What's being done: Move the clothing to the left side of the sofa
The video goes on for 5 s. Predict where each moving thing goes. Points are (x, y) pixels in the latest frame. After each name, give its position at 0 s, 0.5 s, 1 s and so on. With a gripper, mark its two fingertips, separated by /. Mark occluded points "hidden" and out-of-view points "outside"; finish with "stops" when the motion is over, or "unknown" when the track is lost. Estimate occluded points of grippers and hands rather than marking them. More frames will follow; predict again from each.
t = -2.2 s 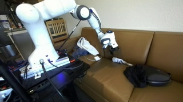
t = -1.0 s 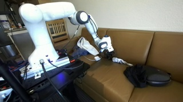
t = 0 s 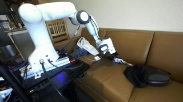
gripper: (115, 61)/(116, 58) (115, 60)/(116, 59) (115, 60)/(115, 60) (112, 55)/(112, 55) (113, 59)/(114, 56) (113, 61)/(115, 57) (113, 60)/(114, 56) (113, 57)/(114, 56) (122, 57)/(123, 55) (131, 64)/(134, 59) (125, 70)/(131, 66)

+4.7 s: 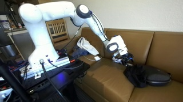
gripper: (128, 67)/(133, 62) (123, 70)/(129, 67) (119, 72)/(127, 70) (119, 74)/(128, 73) (122, 77)/(127, 77) (124, 78)/(124, 78) (130, 75)/(133, 73) (129, 75)/(136, 71) (123, 73)/(128, 68) (129, 74)/(134, 69) (128, 76)/(132, 74)

